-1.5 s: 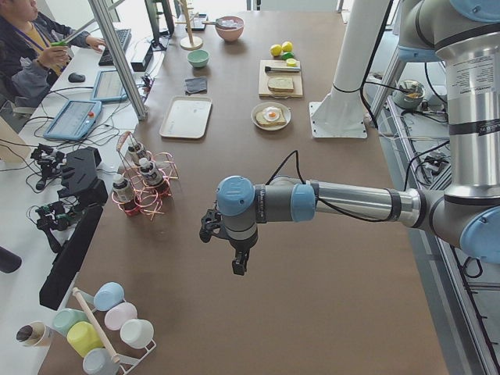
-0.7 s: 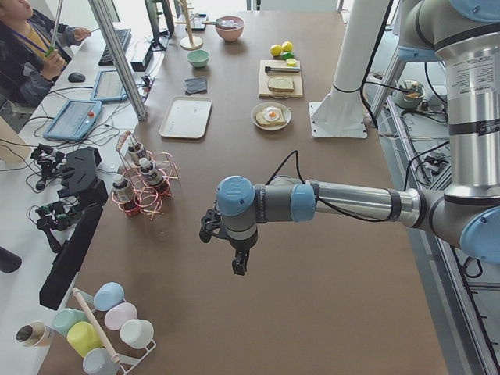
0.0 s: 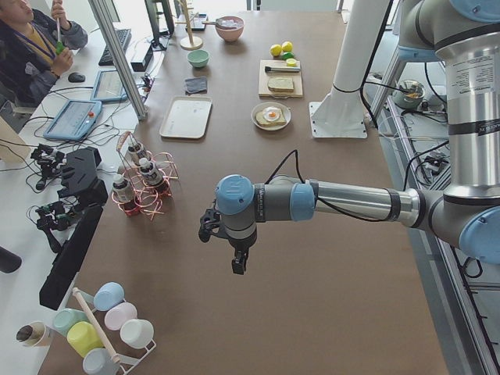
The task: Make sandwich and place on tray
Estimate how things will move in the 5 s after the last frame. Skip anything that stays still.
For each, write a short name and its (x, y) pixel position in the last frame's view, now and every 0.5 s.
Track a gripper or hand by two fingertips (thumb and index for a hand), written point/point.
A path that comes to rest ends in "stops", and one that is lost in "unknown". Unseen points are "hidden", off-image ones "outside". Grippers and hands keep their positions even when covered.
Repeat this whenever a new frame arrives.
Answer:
rod with green handle: (59, 28) (63, 29) (67, 29) (70, 30) (70, 29) (70, 29) (71, 29) (72, 30) (69, 29) (64, 28) (62, 28)
hand on the left: (66, 49)/(71, 54) (71, 61)/(76, 62) (75, 73)/(81, 71) (78, 81)/(84, 77) (78, 81)/(84, 77) (78, 81)/(84, 77) (78, 81)/(84, 77) (78, 81)/(84, 77) (75, 70)/(82, 69) (71, 51)/(77, 55) (69, 48)/(74, 54)
robot's right gripper: (260, 10)/(259, 3) (260, 10)/(259, 3) (260, 10)/(259, 3) (259, 12)/(258, 6) (259, 22)/(259, 15) (263, 41)/(265, 36) (272, 61)/(275, 56) (278, 71)/(280, 66) (281, 79)/(283, 74) (283, 82)/(284, 77) (284, 83)/(285, 79)

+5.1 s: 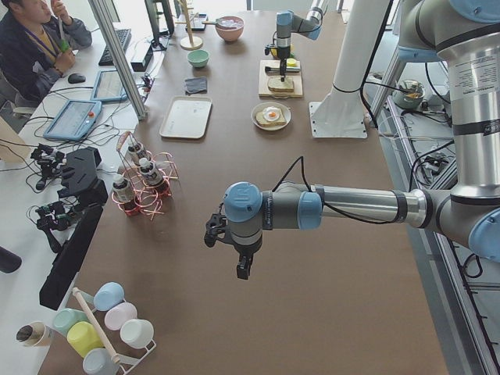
plain bread slice: (280, 84) (279, 84) (278, 85) (277, 85) (273, 94) (272, 102) (270, 109) (271, 110) (271, 111) (271, 112) hidden
robot's left gripper: (246, 274)/(253, 246) (246, 273)/(253, 246) (246, 273)/(253, 245) (246, 272)/(253, 245) (246, 272)/(253, 245) (245, 272)/(253, 244) (245, 271)/(252, 244) (245, 271)/(252, 244) (241, 255)/(248, 229) (243, 196)/(246, 175) (257, 155)/(258, 137)
robot's right gripper: (284, 83)/(285, 79) (285, 81)/(285, 80) (284, 76)/(284, 76) (281, 82)/(281, 82) (277, 95)/(277, 95) (274, 102)/(274, 102) (274, 105)/(275, 105) (276, 106)/(276, 106) (267, 97)/(268, 95) (251, 71)/(254, 70) (249, 55)/(250, 53)

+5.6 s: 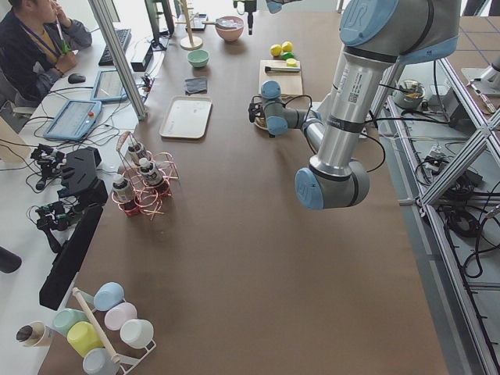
round white plate: (271, 116) (270, 115) (269, 114) (260, 113) (234, 111) (208, 110) (196, 111) (190, 114) (186, 116) stops
robot's left gripper: (272, 138)/(272, 123) (274, 137)/(274, 127) (275, 131)/(275, 130) (263, 127)/(263, 126) (233, 124)/(233, 123) (203, 123)/(203, 123) (191, 126)/(191, 126) (187, 128)/(187, 127) (186, 130)/(186, 125) (181, 132)/(182, 122) (190, 141)/(191, 130)
robot's right gripper: (252, 37)/(252, 33) (254, 32)/(254, 29) (254, 32)/(254, 29) (254, 31)/(254, 27) (252, 18)/(251, 12) (252, 12)/(251, 6) stops

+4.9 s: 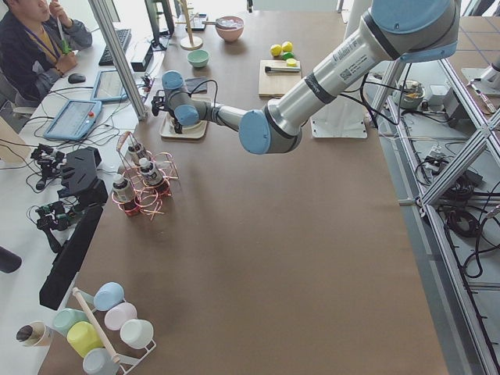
hand on the right: (55, 9)/(52, 3) (53, 9)/(50, 3) (51, 9)/(49, 4) (50, 10)/(48, 4) (51, 10)/(48, 4) (50, 10)/(48, 3) (49, 11)/(46, 5) (48, 12)/(43, 8) (49, 12)/(43, 6) (52, 12)/(47, 3) (77, 28)/(75, 19)
robot's left gripper: (187, 139)/(189, 128) (196, 162)/(202, 148) (209, 213)/(221, 194) (231, 249)/(242, 226) (244, 261)/(253, 235) (245, 259)/(254, 233) (245, 258)/(253, 232) (244, 258)/(253, 232) (248, 263)/(256, 237) (255, 271)/(261, 243) (261, 279)/(267, 251)
robot's right gripper: (252, 13)/(251, 7) (252, 14)/(251, 7) (252, 14)/(250, 7) (252, 13)/(251, 7) (253, 13)/(251, 6) (253, 13)/(251, 6) (254, 12)/(252, 5) (254, 11)/(253, 3) (258, 11)/(256, 4) (263, 9)/(262, 2) (264, 8)/(263, 1)

